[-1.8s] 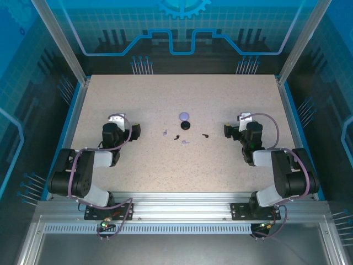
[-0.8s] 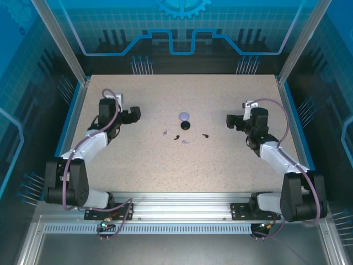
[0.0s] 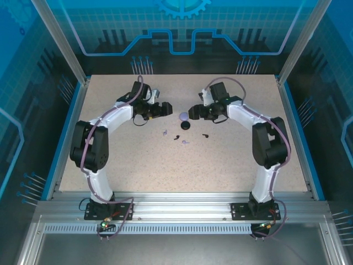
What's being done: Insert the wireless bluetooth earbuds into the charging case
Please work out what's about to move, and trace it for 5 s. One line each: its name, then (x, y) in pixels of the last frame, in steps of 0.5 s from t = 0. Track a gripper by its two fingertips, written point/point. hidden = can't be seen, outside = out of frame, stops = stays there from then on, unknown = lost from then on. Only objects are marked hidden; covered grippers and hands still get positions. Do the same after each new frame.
robot's left gripper: (157, 115)/(171, 112) (164, 115)/(174, 111) (165, 116)/(174, 112) (160, 119)/(169, 114) (163, 116)/(171, 110) (169, 119)/(175, 114) (172, 119)/(177, 115) (174, 118)/(178, 114) (177, 116)/(180, 112) (175, 120)/(179, 117) (175, 119)/(177, 117)
robot's right gripper: (190, 116)/(200, 117) (188, 116)/(193, 118) (184, 115)/(189, 117) (179, 113)/(184, 115) (179, 115)/(184, 116) (180, 116)/(183, 117) (180, 116)/(183, 117) (181, 116)/(184, 117) (182, 118)/(184, 119) (182, 118)/(184, 119) (185, 116)/(189, 118)

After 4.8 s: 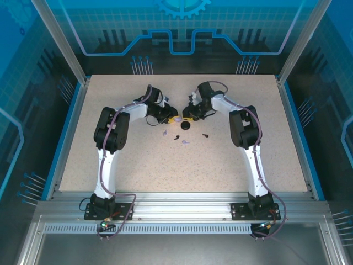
purple charging case: (177, 119) (178, 113) (179, 107) (180, 102) (181, 104) (181, 105) (182, 104) (182, 102) (182, 99) stops
robot's left gripper: (176, 119)/(178, 117) (174, 107)/(177, 106) (173, 97)/(175, 97) (179, 102)/(180, 102) (180, 104)/(182, 105) (181, 104)/(182, 106) (180, 104)/(183, 106) (181, 101)/(183, 104) (181, 100)/(183, 103) (182, 99)/(183, 101) (182, 98)/(183, 100)
robot's right gripper: (182, 118)/(185, 119) (196, 100)/(201, 102) (196, 101)/(199, 101) (188, 103)/(189, 100) (187, 105)/(186, 102) (184, 106)/(184, 104) (184, 105)/(184, 104) (185, 102)/(185, 101) (187, 99)/(187, 98) stops

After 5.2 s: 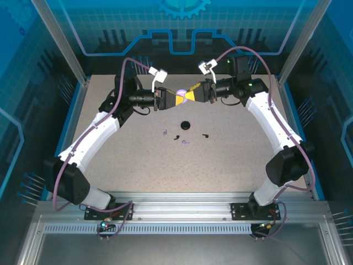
purple charging case: (181, 97) (183, 99) (183, 103) (183, 107) (183, 112) (183, 112) (184, 113) (180, 115) (173, 118) (168, 121) (166, 122)
robot's left gripper: (182, 98)/(183, 100) (183, 101)/(184, 103) (183, 106)/(183, 109) (184, 111)/(184, 114) (184, 112)/(184, 115) (183, 113)/(183, 116) (183, 115)/(183, 119) (180, 118)/(180, 120) (172, 120)/(173, 123) (168, 125)/(169, 127) (166, 124)/(167, 127)
robot's right gripper: (186, 96)/(186, 95) (189, 97)/(191, 92) (192, 106)/(194, 98) (187, 110)/(188, 102) (185, 109)/(187, 102) (185, 107)/(188, 101) (190, 99)/(195, 94) (196, 107)/(203, 103) (194, 132)/(201, 128) (185, 144)/(191, 140) (183, 145)/(189, 141)

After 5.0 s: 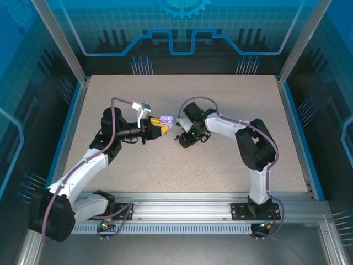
robot's right gripper: (183, 145)/(189, 141) (181, 143)/(187, 140) (184, 141)/(189, 138) (186, 140)/(191, 138) (186, 142)/(192, 139) (185, 142)/(191, 139) (186, 142)/(191, 139) (188, 140)/(191, 139) (192, 138)/(195, 138) (191, 138)/(197, 135) (189, 138)/(195, 133)

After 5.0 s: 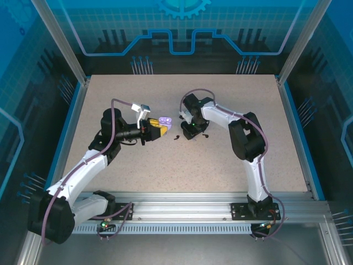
purple charging case: (165, 123) (165, 123) (165, 123) (165, 123) (166, 122) (167, 120) (171, 117) (175, 114) (179, 112) (180, 110) (180, 109)
purple earbud: (194, 139) hidden hidden hidden hidden hidden hidden hidden (184, 107) (182, 107) (179, 106)
robot's left gripper: (165, 125)/(166, 128) (165, 125)/(166, 128) (165, 125)/(166, 128) (165, 126)/(166, 128) (165, 125)/(166, 128) (168, 122)/(170, 124) (171, 120)/(173, 121) (178, 118)/(180, 120) (181, 115)/(182, 117) (182, 111)/(184, 113) (182, 110)/(184, 112)
robot's right gripper: (189, 138)/(195, 133) (190, 140)/(196, 136) (192, 139)/(196, 136) (193, 138)/(196, 136) (195, 135)/(198, 134) (196, 123)/(198, 123) (195, 112)/(197, 112) (192, 105)/(194, 104) (186, 103)/(188, 102) (182, 103)/(185, 102) (180, 103)/(183, 101)

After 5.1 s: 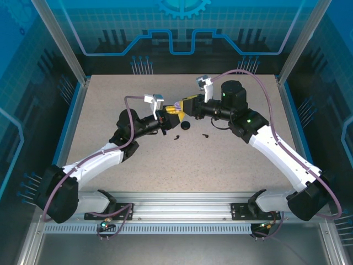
purple charging case: (180, 108) (180, 108) (180, 107) (177, 107) (171, 108) (165, 109) (161, 111) stops
robot's left gripper: (182, 110)/(184, 112) (183, 110)/(184, 112) (182, 109)/(184, 111) (183, 109)/(185, 112) (183, 109)/(185, 111) (171, 115)/(173, 117) (160, 115)/(163, 116) stops
robot's right gripper: (180, 103)/(183, 101) (180, 103)/(183, 102) (181, 104)/(184, 102) (181, 102)/(184, 101) (183, 102)/(186, 101) (192, 108)/(196, 107) (193, 139)/(196, 138) (193, 146)/(197, 145) stops

